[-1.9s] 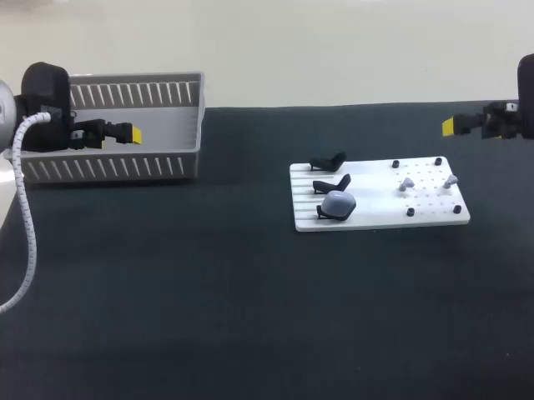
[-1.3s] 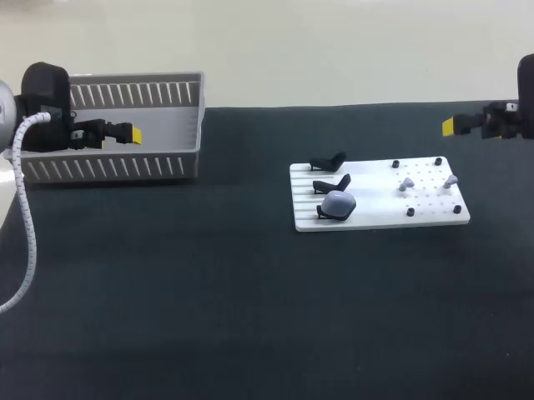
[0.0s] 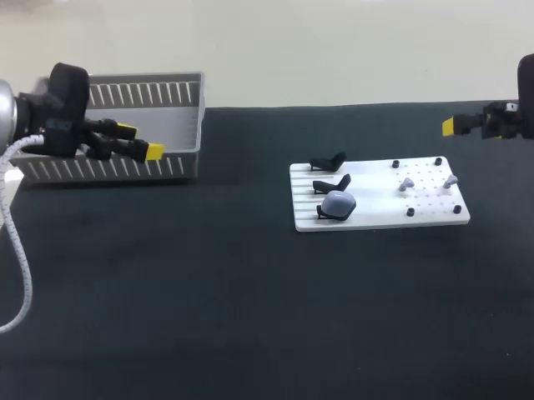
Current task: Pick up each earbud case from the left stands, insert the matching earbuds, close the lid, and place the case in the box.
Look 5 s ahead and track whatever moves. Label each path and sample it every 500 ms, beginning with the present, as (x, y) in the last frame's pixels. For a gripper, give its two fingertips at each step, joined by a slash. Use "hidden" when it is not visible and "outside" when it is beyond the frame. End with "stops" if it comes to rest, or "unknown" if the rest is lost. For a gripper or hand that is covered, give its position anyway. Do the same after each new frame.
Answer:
robot's left gripper: (133, 137)/(160, 154) (165, 139)/(174, 169) (194, 142)/(197, 175) (200, 141)/(204, 171) (208, 142)/(210, 174) (248, 144)/(245, 177) (260, 157)/(254, 191) (268, 173)/(263, 207) (283, 178)/(277, 212) (296, 187)/(292, 211) (304, 194)/(300, 215)

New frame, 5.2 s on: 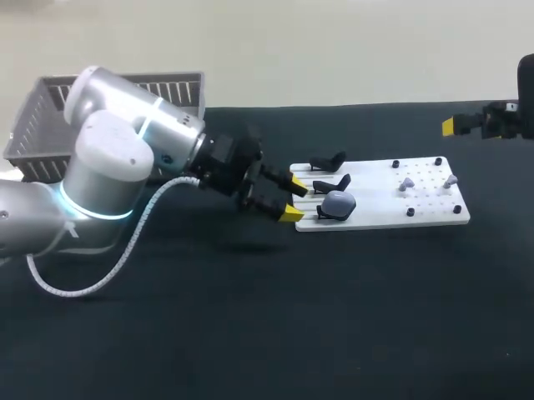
lavender earbud case: (338, 203) (338, 203) (338, 203) (338, 203) (338, 203) (338, 203) (338, 203) (338, 203) (338, 203) (337, 199) (329, 181)
robot's left gripper: (306, 194)/(302, 218) (312, 194)/(308, 217) (319, 195)/(315, 216) (324, 196)/(320, 215) (326, 199)/(323, 215) (326, 201)/(323, 218) (327, 203)/(325, 218) (331, 203)/(329, 219) (332, 204)/(331, 217) (331, 203)/(330, 213) (323, 181)/(321, 193)

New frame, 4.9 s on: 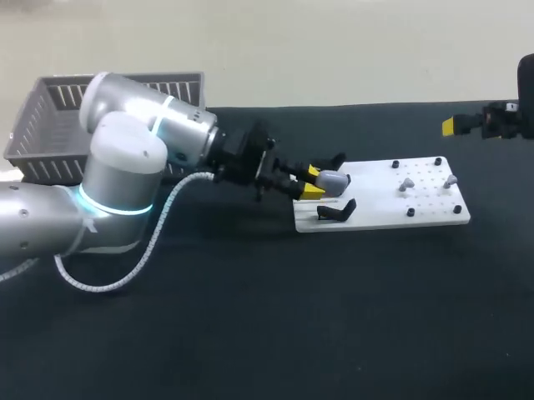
lavender earbud case: (331, 183) (322, 174) stops
robot's left gripper: (326, 185)/(324, 197) (318, 175)/(316, 187) stops
robot's right gripper: (446, 131)/(482, 134) (445, 131)/(482, 134) (446, 131)/(482, 134) (446, 131)/(482, 134) (438, 135)/(475, 136) (416, 177)/(447, 169) (365, 187)/(399, 177) (339, 187)/(375, 178) (330, 187)/(367, 178) (323, 186)/(361, 178) (323, 182)/(360, 176)

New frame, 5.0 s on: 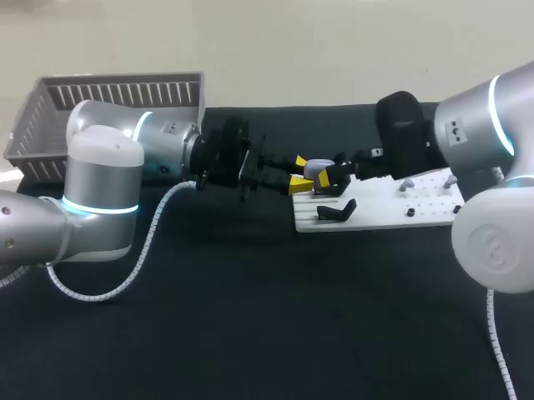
robot's left gripper: (316, 173)/(313, 185) (316, 173)/(313, 185) (316, 173)/(313, 185) (317, 171)/(314, 184) (325, 176)/(323, 190) stops
robot's right gripper: (323, 182)/(360, 176) (326, 178)/(362, 173) (331, 157)/(367, 152) (362, 159)/(399, 145) (401, 172)/(441, 150) (413, 171)/(455, 146) (413, 173)/(457, 146) (432, 182)/(473, 158) (444, 180)/(463, 168) (445, 184)/(465, 173) (446, 185)/(464, 175)

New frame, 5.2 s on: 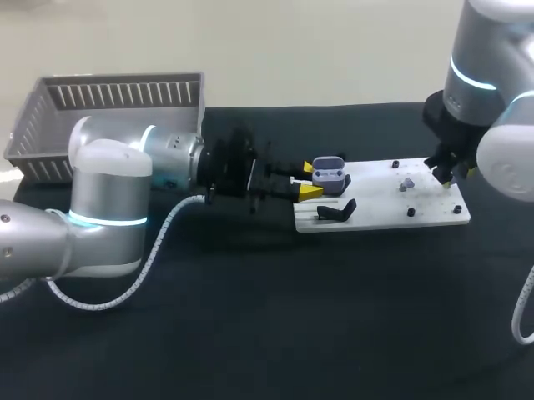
lavender earbud: (451, 181) hidden hidden (461, 172) (460, 166) (452, 158) (413, 153) (394, 153) (375, 152) (361, 153) (353, 156)
robot's right gripper: (446, 185)/(463, 176) (448, 185)/(461, 178) (452, 181)/(459, 177) (458, 172)/(468, 170) (458, 170)/(468, 168) (448, 162)/(459, 161) (411, 157)/(422, 158) (374, 157)/(386, 158) (370, 155)/(381, 156) (357, 152)/(368, 154) (341, 156)/(352, 158)

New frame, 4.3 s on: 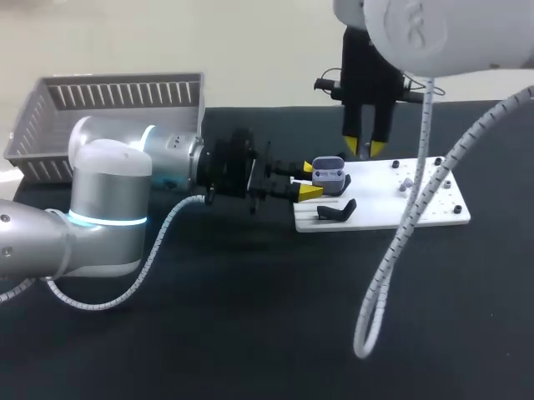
lavender earbud: (364, 152) (356, 155) (348, 158) (340, 162) (336, 163) (336, 164) (337, 165) (337, 168) (335, 171) stops
robot's right gripper: (362, 152)/(373, 154) (346, 154)/(357, 156) (338, 157)/(349, 159) (338, 163)/(349, 165) (335, 165)/(345, 166) (335, 166)/(345, 167) (335, 167)/(346, 168) (337, 169)/(347, 170) (335, 171)/(345, 173) (332, 170)/(346, 173) (327, 155)/(382, 164)

